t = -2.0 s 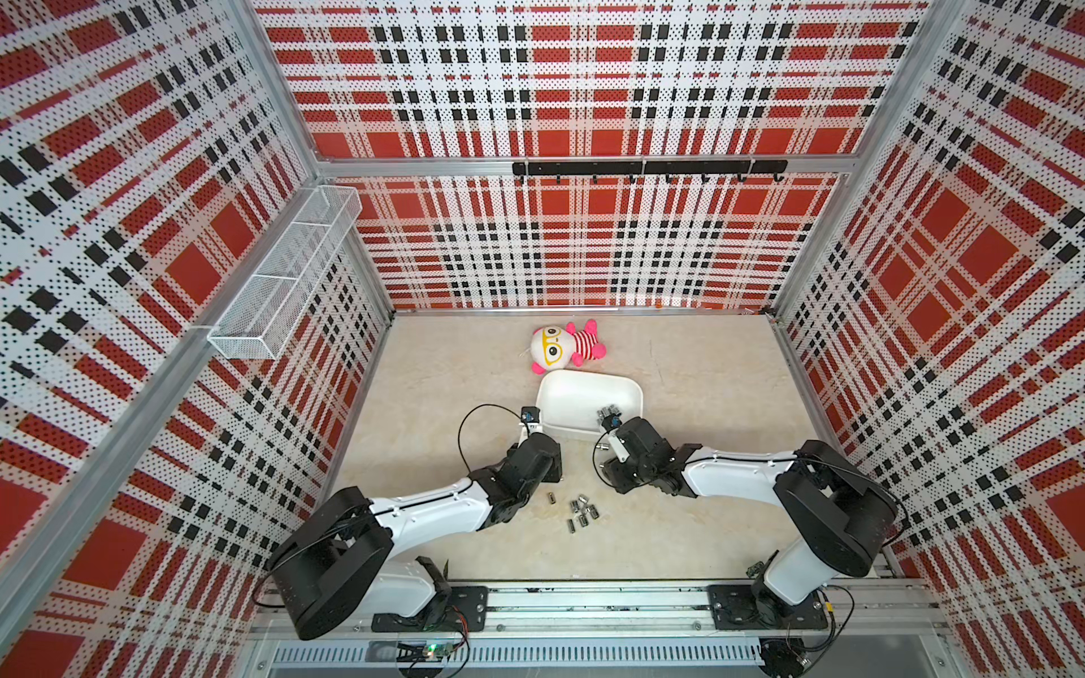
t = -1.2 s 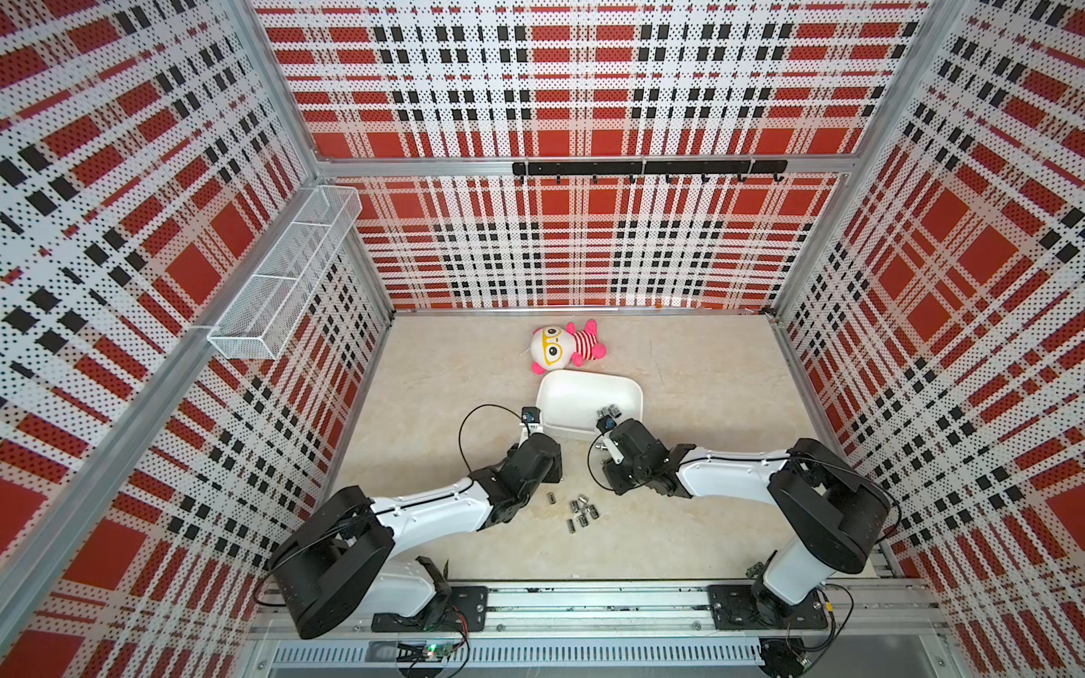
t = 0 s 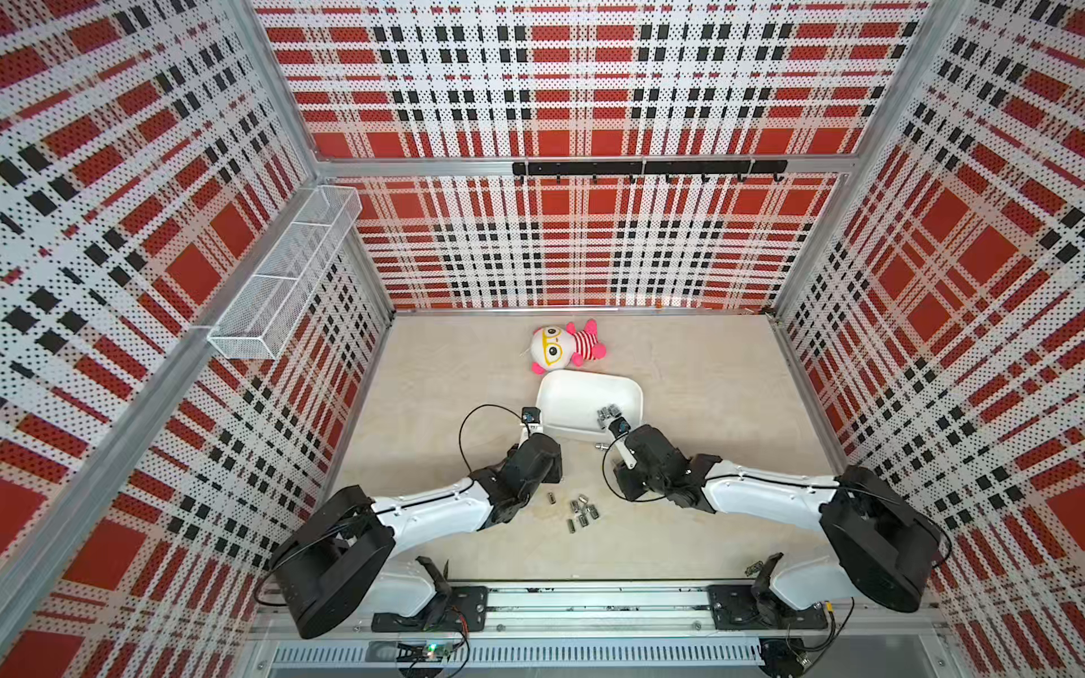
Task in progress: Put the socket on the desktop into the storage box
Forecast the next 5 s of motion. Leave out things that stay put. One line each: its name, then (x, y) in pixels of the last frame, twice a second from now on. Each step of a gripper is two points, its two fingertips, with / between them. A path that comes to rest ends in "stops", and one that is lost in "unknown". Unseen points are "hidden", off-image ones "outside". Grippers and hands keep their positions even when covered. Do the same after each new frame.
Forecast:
long thin metal socket: hidden (627, 480) (627, 480) hidden hidden hidden hidden hidden hidden hidden (594, 424)
robot's right gripper: (614, 472)/(620, 469) (606, 412)/(613, 409) (623, 425)/(638, 420) (626, 482)/(647, 471) (624, 484)/(641, 476) (624, 482)/(635, 477) (627, 481)/(631, 478) (628, 464)/(633, 462) (609, 400)/(613, 399) (605, 405)/(616, 402) (635, 407)/(649, 404)

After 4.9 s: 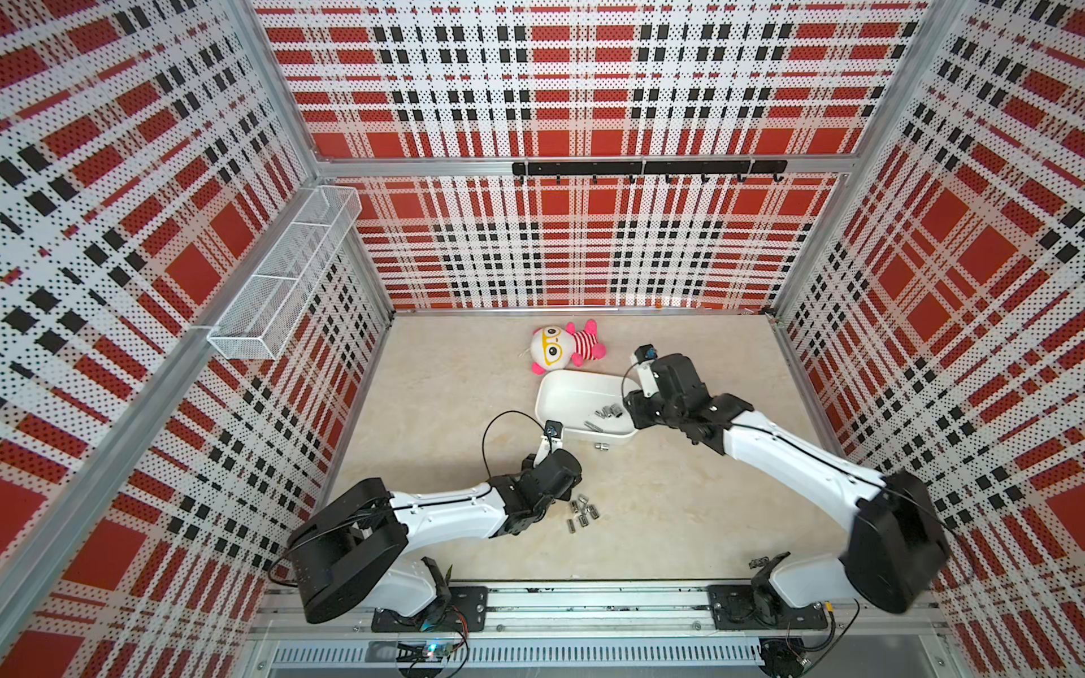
robot's left gripper: (548, 459)/(570, 464) (549, 464)/(571, 470) (549, 472)/(569, 478) (551, 475)/(568, 481) (552, 476)/(565, 481) (553, 477)/(563, 481) (555, 477)/(562, 479) (556, 477)/(562, 478) (567, 459)/(573, 460) (608, 396)/(614, 397) (595, 404)/(601, 404)
robot's right gripper: (624, 402)/(637, 398) (664, 467)/(678, 464) stops

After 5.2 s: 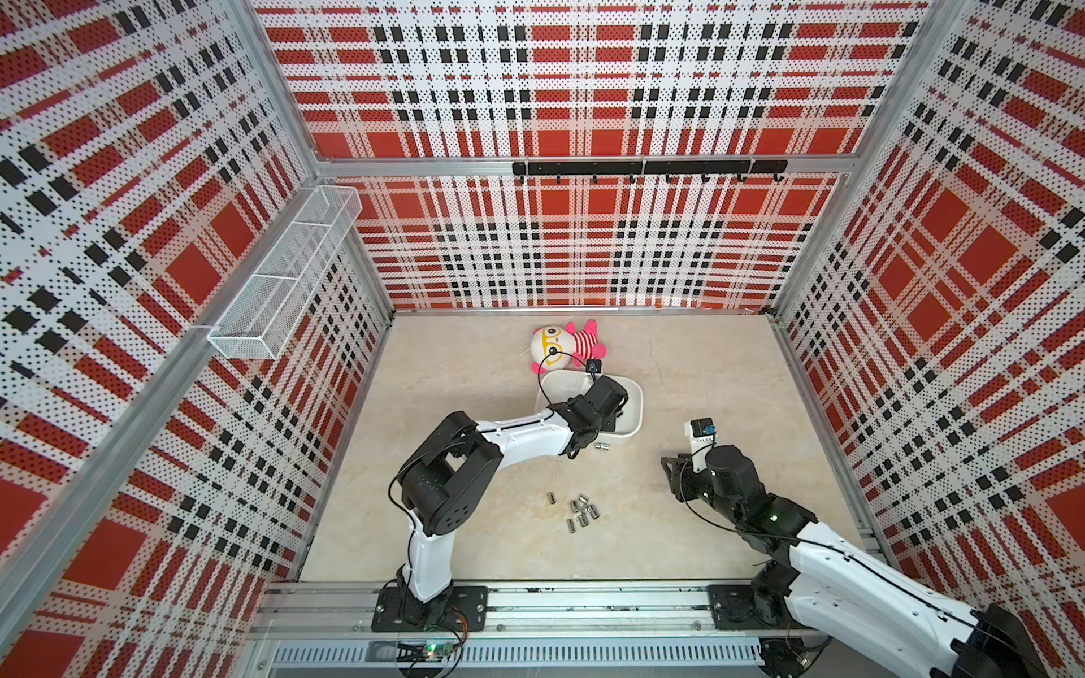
robot's left gripper: (595, 404)/(601, 405) (598, 405)/(616, 408) (571, 458)/(592, 460) (551, 493)/(571, 492) (545, 502)/(566, 498) (540, 501)/(559, 497) (541, 500)/(557, 496) (546, 498)/(555, 496) (549, 497)/(556, 495) (554, 480)/(561, 479) (579, 403)/(586, 402)

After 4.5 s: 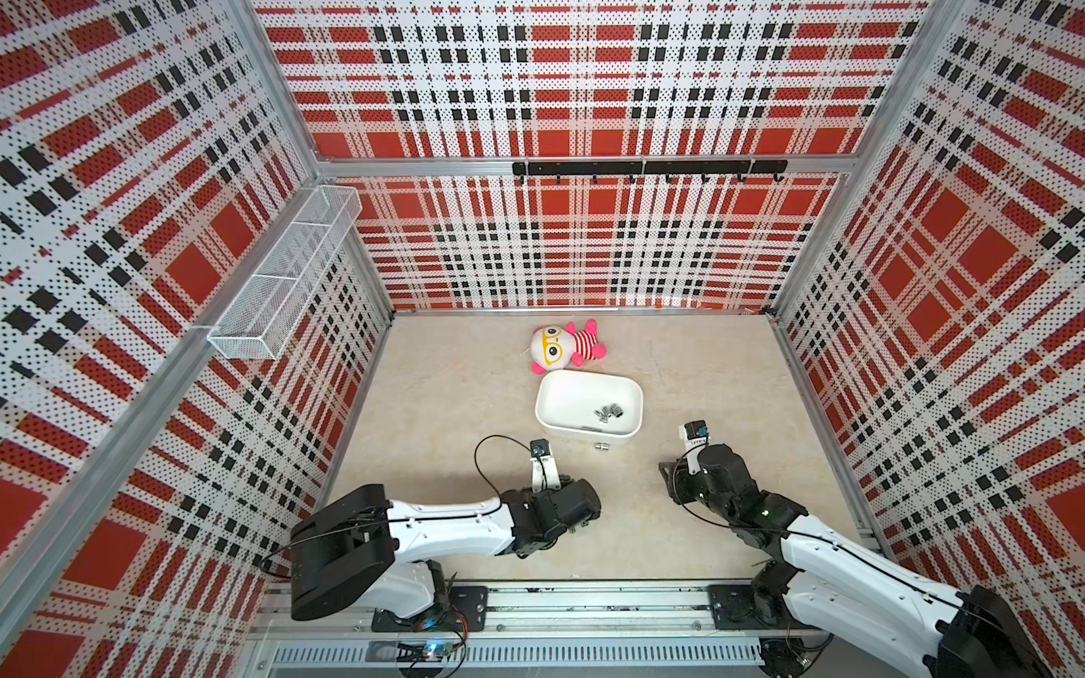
small metal socket: hidden hidden hidden hidden (578, 415) (571, 414) (563, 415) stops
robot's left gripper: (554, 480)/(561, 478) (579, 403)/(586, 402) (580, 400)/(586, 399) (569, 404)/(589, 403) (538, 437)/(564, 437) (526, 437)/(567, 436) stops
robot's right gripper: (660, 466)/(677, 463) (659, 467)/(676, 463) (659, 467)/(676, 463) (658, 467)/(676, 464) (652, 470)/(671, 466) (607, 465)/(626, 460) (592, 452)/(612, 448) (598, 452)/(617, 448) (596, 447)/(615, 444) stops

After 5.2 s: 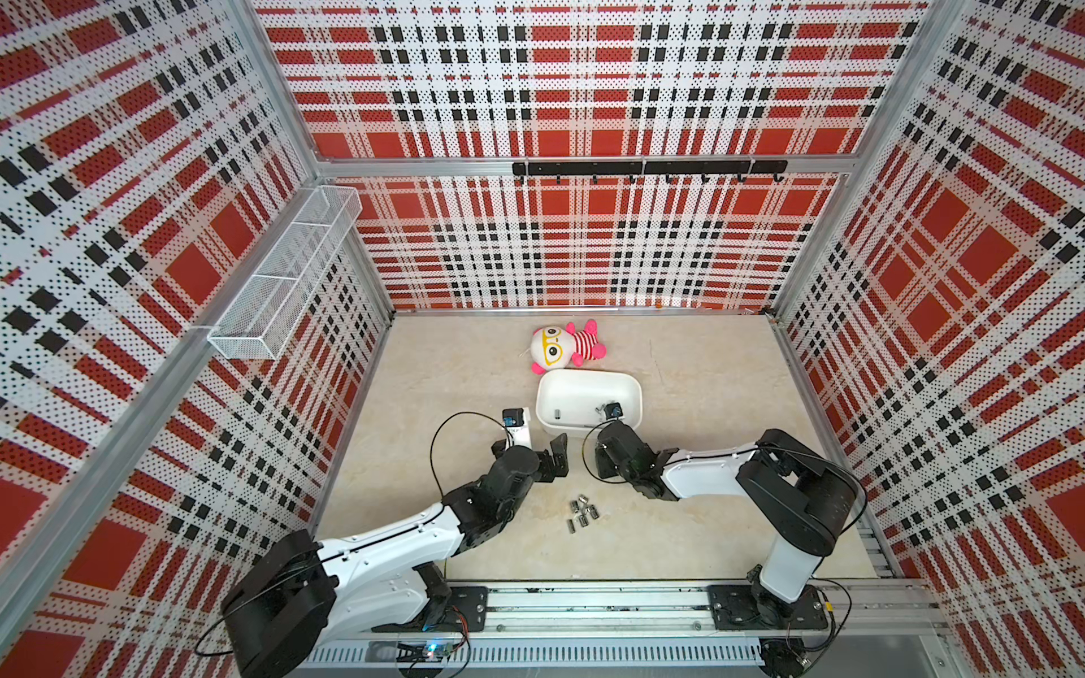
robot's right gripper: (598, 450)/(608, 447) (602, 452)/(612, 451) (606, 456)/(616, 454) (615, 445)/(626, 443) (612, 405)/(623, 404) (609, 409)/(623, 407) (626, 417)/(640, 414) (633, 490)/(648, 482) (605, 514)/(619, 501) (591, 515)/(605, 502) (589, 514)/(601, 502)

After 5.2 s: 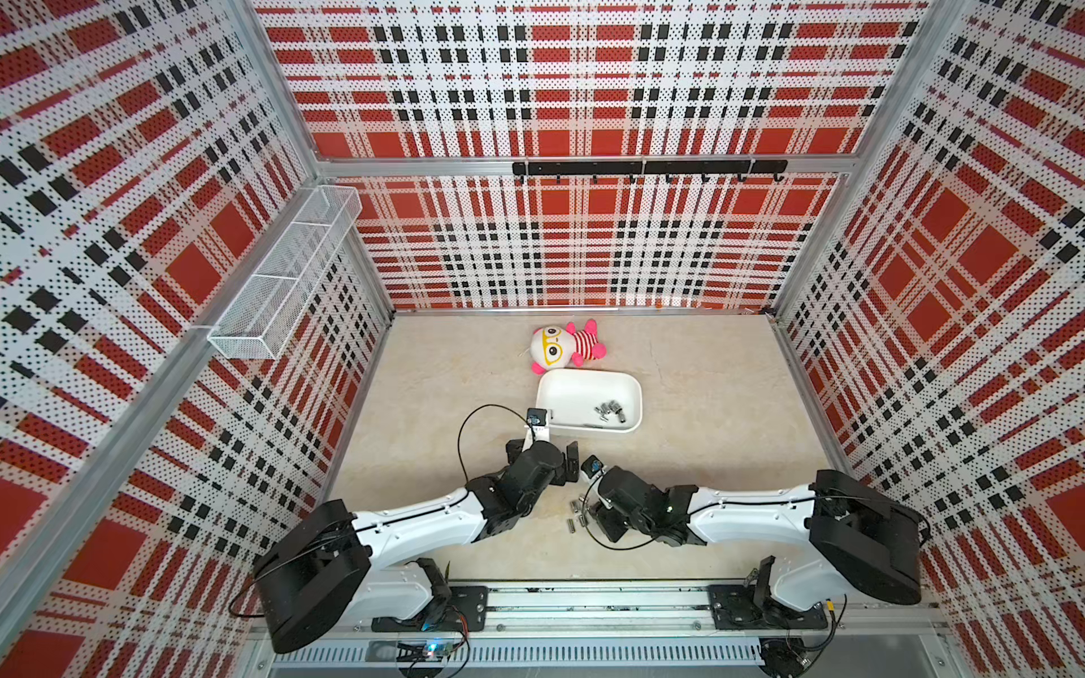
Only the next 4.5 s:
robot's left gripper: (534, 441)/(576, 445) (532, 440)/(576, 445) (529, 439)/(573, 443) (520, 438)/(564, 439) (512, 435)/(556, 432) stops
robot's right gripper: (590, 513)/(601, 502) (591, 514)/(602, 503) (589, 513)/(600, 503) (592, 513)/(601, 504) (595, 511)/(602, 505) (605, 501)/(612, 496) (623, 425)/(631, 423) (602, 404)/(608, 402) (595, 406)/(608, 403) (622, 408)/(636, 404)

